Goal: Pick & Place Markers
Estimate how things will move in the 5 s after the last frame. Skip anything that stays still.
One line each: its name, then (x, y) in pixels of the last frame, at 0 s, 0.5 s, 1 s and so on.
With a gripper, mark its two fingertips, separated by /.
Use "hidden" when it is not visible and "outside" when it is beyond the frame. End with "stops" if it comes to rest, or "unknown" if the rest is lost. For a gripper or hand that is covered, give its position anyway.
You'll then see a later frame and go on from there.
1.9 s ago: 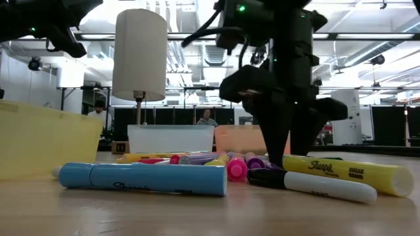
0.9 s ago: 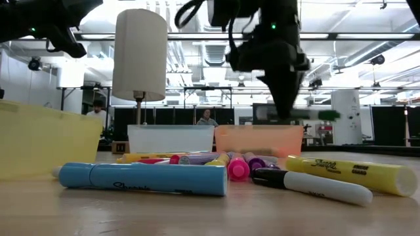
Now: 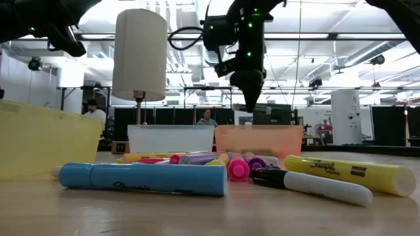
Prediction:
green-capped marker: (258, 109) (256, 118) (253, 151) stops
thick yellow highlighter: (350, 174) (350, 174) (350, 174) (350, 174) (350, 174) (350, 174) (350, 174) (350, 174) (351, 174) (335, 154) (292, 106)
robot's right gripper: (250, 112)/(250, 111) (249, 121)/(250, 120) (246, 118)/(251, 115) (230, 100)/(237, 102) (227, 79)/(234, 85) (256, 68)/(256, 69) (295, 84)/(309, 92) (321, 139)/(346, 145) (329, 171)/(356, 177) (349, 186)/(354, 187) (296, 118)/(301, 122)

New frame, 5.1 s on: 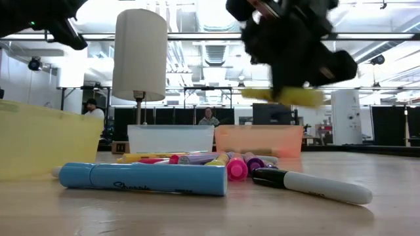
thick yellow highlighter: (283, 96) (235, 43) hidden hidden hidden hidden (157, 43) (161, 77) (161, 111) hidden hidden
robot's left gripper: outside outside outside outside outside outside (163, 33)/(164, 27) (168, 80)/(169, 78) (170, 111)/(171, 111) (171, 108)/(174, 108) (159, 72)/(163, 66)
robot's right gripper: (277, 99)/(282, 102) (197, 8)/(201, 13) outside outside outside outside outside outside outside outside outside

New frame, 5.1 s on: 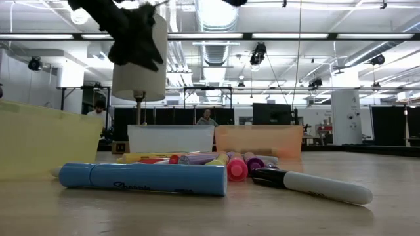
purple highlighter: (254, 163) (254, 163) (254, 163) (255, 163) (256, 164) (275, 164) (289, 165) (286, 165) (291, 164) (260, 100) hidden
purple-capped marker: (270, 167) (270, 167) (270, 167) (271, 167) (272, 167) (289, 167) (305, 167) (308, 167) (318, 167) (324, 167) (324, 167)
robot's left gripper: (157, 63)/(162, 57) (146, 3)/outside outside outside outside outside outside outside outside outside outside
robot's right gripper: outside (181, 23)/(188, 34) (229, 113)/(244, 119) (238, 140)/(259, 145) (245, 159)/(263, 160) (253, 167)/(264, 167) (248, 165)/(258, 166) (256, 166)/(275, 168) (261, 169)/(267, 170) (228, 109)/(233, 111) outside

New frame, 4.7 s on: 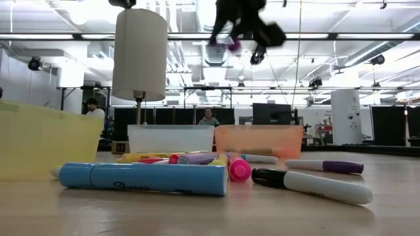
purple highlighter: (230, 45) hidden hidden hidden hidden (158, 32) (165, 83) (167, 110) (168, 113) (171, 129) (173, 151)
robot's left gripper: outside outside outside outside outside (152, 39)/(153, 36) (161, 86)/(161, 86) (162, 118)/(162, 119) (165, 113)/(165, 114) (166, 112)/(167, 114) (163, 61)/(165, 52)
robot's right gripper: (211, 45)/(215, 49) outside outside outside outside outside outside outside outside outside outside

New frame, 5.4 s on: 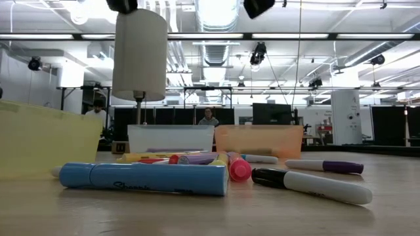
pink highlighter: (239, 168) (239, 168) (240, 168) (240, 168) (243, 168) (259, 166) (268, 165) (272, 165) (283, 166) hidden hidden
black-capped marker: (312, 185) (311, 185) (311, 185) (310, 186) (310, 186) (306, 183) stops
robot's right gripper: outside (203, 69)/(219, 79) (227, 131)/(246, 137) (231, 148)/(249, 152) (238, 160)/(256, 163) (243, 166)/(254, 168) (236, 165)/(256, 169) (243, 167)/(265, 171) (244, 166)/(250, 167) (212, 62)/(216, 66) outside

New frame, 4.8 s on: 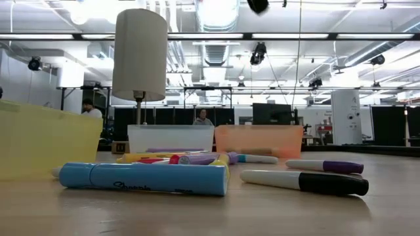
pink highlighter: hidden hidden hidden hidden hidden hidden hidden hidden hidden (160, 44) (162, 111)
robot's left gripper: outside outside outside outside outside outside outside outside outside (163, 52)/(165, 48) (168, 110)/(169, 110)

